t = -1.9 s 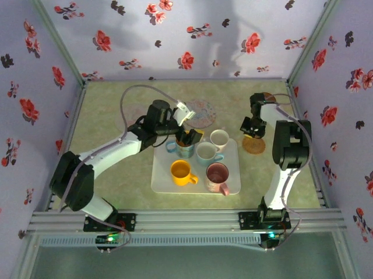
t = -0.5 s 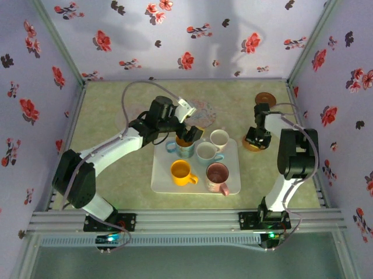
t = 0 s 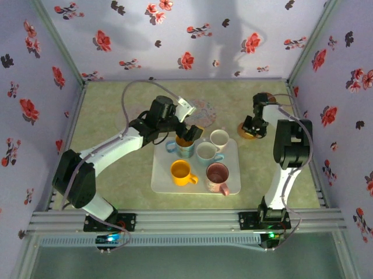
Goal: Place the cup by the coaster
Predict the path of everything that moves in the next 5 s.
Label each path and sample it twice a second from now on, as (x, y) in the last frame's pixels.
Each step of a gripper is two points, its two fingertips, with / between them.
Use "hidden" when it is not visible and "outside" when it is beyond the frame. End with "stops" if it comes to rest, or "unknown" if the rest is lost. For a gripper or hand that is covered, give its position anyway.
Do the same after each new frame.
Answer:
light brown woven coaster: (248, 131) (242, 121) (237, 117) (234, 116) (232, 115) stops
robot's left gripper: (190, 115)/(203, 129) (189, 111)/(203, 125) (184, 110)/(197, 122) (182, 111)/(196, 122) (183, 111)/(196, 122) (183, 111)/(196, 122) (183, 107)/(196, 120) (188, 102)/(201, 117) (190, 102)/(204, 117) (189, 108)/(202, 122) (189, 108)/(203, 122)
robot's right gripper: (248, 134)/(249, 134) (242, 125)/(243, 125) (237, 120)/(237, 121) (232, 118)/(233, 118) (231, 117)/(231, 117) (230, 118)/(231, 118) (232, 114)/(232, 114) (246, 106)/(246, 106) (258, 101)/(258, 101) (265, 100)/(265, 100) (266, 102)/(266, 102)

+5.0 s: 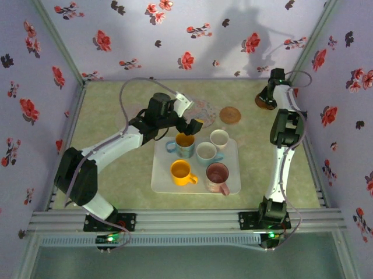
dark brown wooden coaster: (265, 101) (265, 101) (263, 111) (260, 113) (257, 116) (255, 117) (254, 118) (254, 118) (254, 117) hidden hidden
robot's left gripper: (189, 108)/(203, 122) (190, 108)/(204, 122) (190, 108)/(204, 122) (190, 111)/(204, 125) (190, 112)/(203, 126) (190, 112)/(203, 126) (190, 112)/(203, 126) (192, 105)/(205, 120) (187, 103)/(201, 119) (175, 105)/(188, 123) (161, 118)/(175, 135)
robot's right gripper: (266, 102)/(266, 102) (265, 104)/(265, 104) (264, 113)/(264, 113) (259, 118)/(259, 118) (253, 118)/(253, 118) (252, 118)/(252, 118) (251, 119)/(252, 119) (255, 109)/(257, 110) (245, 108)/(257, 114) (228, 113)/(248, 118) (217, 130)/(237, 129)

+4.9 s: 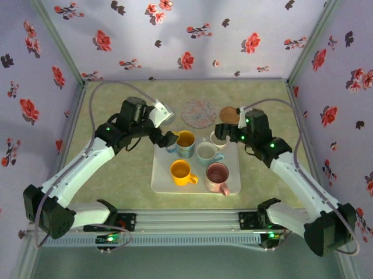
robot's left gripper: (164, 116)/(177, 133) (160, 128)/(171, 145) (163, 140)/(170, 156) (167, 141)/(172, 154) (169, 142)/(173, 152) (170, 142)/(174, 151) (172, 143)/(175, 151) (172, 144)/(174, 151) stops
robot's right gripper: (218, 127)/(238, 127) (214, 141)/(233, 137) (212, 147)/(231, 143) (211, 149)/(229, 143) (207, 155)/(224, 147) (207, 156)/(223, 148) (206, 155)/(222, 147) stops

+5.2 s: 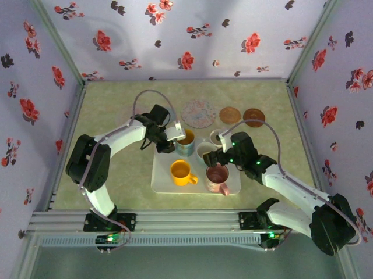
blue patterned mug with yellow interior: (184, 142) (184, 140) (172, 128) (159, 117) (148, 108) (141, 108) (134, 109) (131, 111) stops
robot's left gripper: (172, 146)/(174, 149) (173, 143)/(174, 146) (166, 126)/(168, 128) (151, 114)/(154, 116) (140, 117)/(143, 119) (132, 118)/(136, 119) (127, 117)/(131, 118) (125, 118)/(128, 119) (123, 117)/(129, 119) (121, 116)/(130, 118) (116, 113)/(131, 117)
robot's right gripper: (205, 154)/(222, 145) (206, 156)/(222, 146) (204, 150)/(221, 139) (197, 137)/(214, 126) (188, 131)/(205, 123) (179, 124)/(196, 117) (174, 124)/(191, 117) stops

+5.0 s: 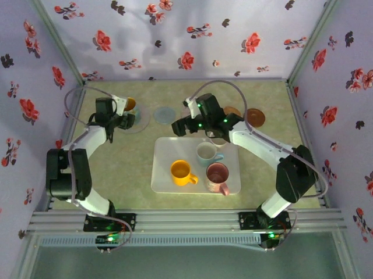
robot's left gripper: (116, 113)/(131, 116) (110, 104)/(130, 109) (116, 102)/(136, 111) (133, 122)/(151, 132) (140, 138)/(157, 145) (141, 149)/(159, 152) (141, 151)/(159, 153) (139, 151)/(158, 153) (139, 152)/(158, 154) (138, 151)/(156, 154) (136, 149)/(155, 151)
robot's right gripper: (174, 126)/(191, 118) (179, 129)/(196, 118) (190, 141)/(206, 128) (191, 159)/(205, 145) (189, 176)/(203, 162) (185, 184)/(198, 170) (181, 187)/(193, 174) (179, 191)/(191, 178) (179, 188)/(191, 175) (177, 191)/(189, 178) (172, 191)/(184, 178)

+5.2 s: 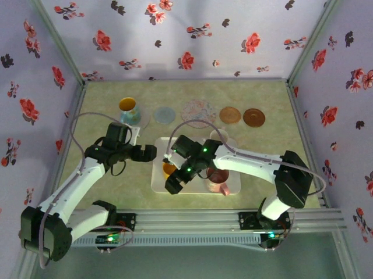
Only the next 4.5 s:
yellow mug: (174, 171) (170, 167) stops
robot's left gripper: (136, 149)/(154, 151) (134, 148)/(152, 150) (131, 147)/(150, 149) (131, 147)/(150, 149) (139, 158)/(148, 156) (149, 161)/(149, 161) (154, 161)/(154, 161) (156, 157)/(156, 157) (160, 151)/(160, 151) (159, 149)/(159, 149)
robot's right gripper: (170, 190)/(181, 177) (165, 186)/(177, 173) (163, 182)/(175, 169) (167, 179)/(179, 166) (171, 178)/(184, 165) (168, 178)/(181, 166) (168, 181)/(181, 169) (167, 183)/(179, 172) (166, 185)/(178, 174) (172, 175)/(184, 165)

